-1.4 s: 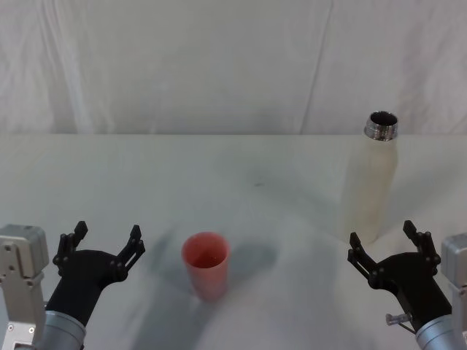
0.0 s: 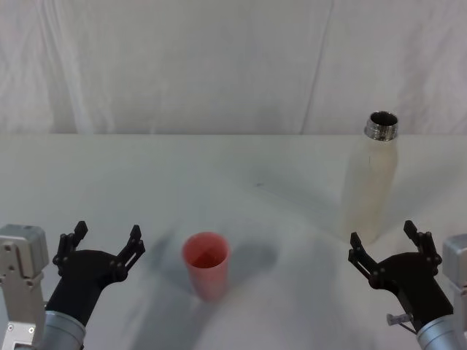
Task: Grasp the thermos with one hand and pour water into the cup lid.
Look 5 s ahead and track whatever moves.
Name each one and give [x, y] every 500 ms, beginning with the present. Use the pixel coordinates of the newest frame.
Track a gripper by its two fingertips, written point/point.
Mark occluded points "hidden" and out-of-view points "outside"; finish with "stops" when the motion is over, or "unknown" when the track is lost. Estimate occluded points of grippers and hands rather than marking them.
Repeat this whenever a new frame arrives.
robot's right gripper: [350, 231]/[401, 220] [347, 233]/[395, 222] [342, 214]/[388, 202] [345, 196]/[390, 185] [347, 192]/[390, 183] [345, 196]/[387, 187] [343, 194]/[385, 186] [340, 190]/[382, 182] [336, 193]/[377, 185] stops

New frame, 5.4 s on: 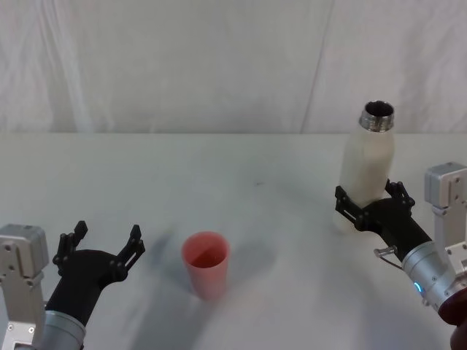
white thermos with steel neck: [366, 168] [355, 159] [336, 172] [315, 190] [305, 202] [303, 203] [301, 199] [299, 196] stops
robot's right gripper: [334, 184]/[373, 174] [330, 186]/[370, 163] [322, 193]/[358, 160] [311, 205]/[339, 167] [303, 216]/[323, 177] [298, 214]/[316, 176] [297, 209]/[316, 171] [295, 207]/[314, 169] [292, 206]/[310, 168] [296, 208]/[312, 169] [296, 207]/[311, 169]

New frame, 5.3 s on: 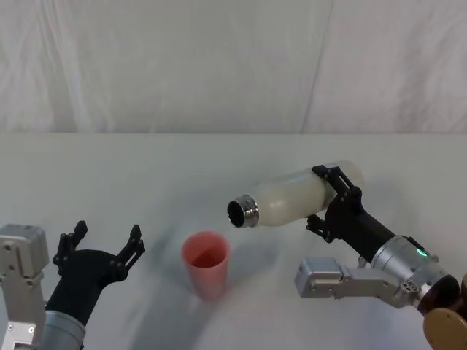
white thermos with steel neck: [296, 195] [287, 194] [283, 194] [282, 194] [282, 194] [281, 195] [279, 195] [277, 196] [275, 196] [271, 196] [269, 196]
robot's right gripper: [292, 206]/[307, 168] [285, 203]/[298, 166] [281, 203]/[292, 166] [281, 203]/[292, 166] [281, 204]/[291, 167] [281, 202]/[290, 166] [279, 203]/[288, 166] [279, 203]/[287, 167] [275, 204]/[283, 167] [271, 203]/[278, 167] [270, 203]/[277, 167]

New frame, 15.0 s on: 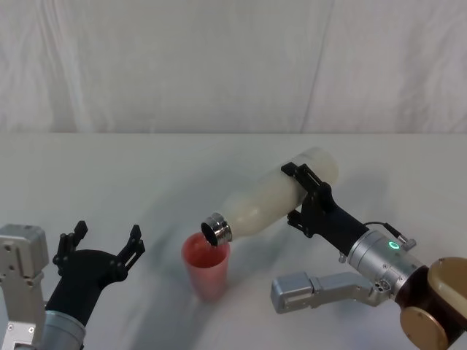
white thermos with steel neck: [270, 198] [270, 196] [270, 197] [271, 193] [277, 179] [317, 169] [353, 158] [379, 159] [375, 164] [362, 170] [355, 174]
robot's right gripper: [271, 203]/[276, 167] [271, 202]/[276, 166] [271, 204]/[278, 167] [270, 202]/[282, 163] [275, 195]/[300, 154] [303, 193]/[338, 157] [328, 187]/[369, 159] [346, 181]/[387, 166] [339, 183]/[376, 173] [325, 190]/[362, 175] [328, 193]/[365, 178]

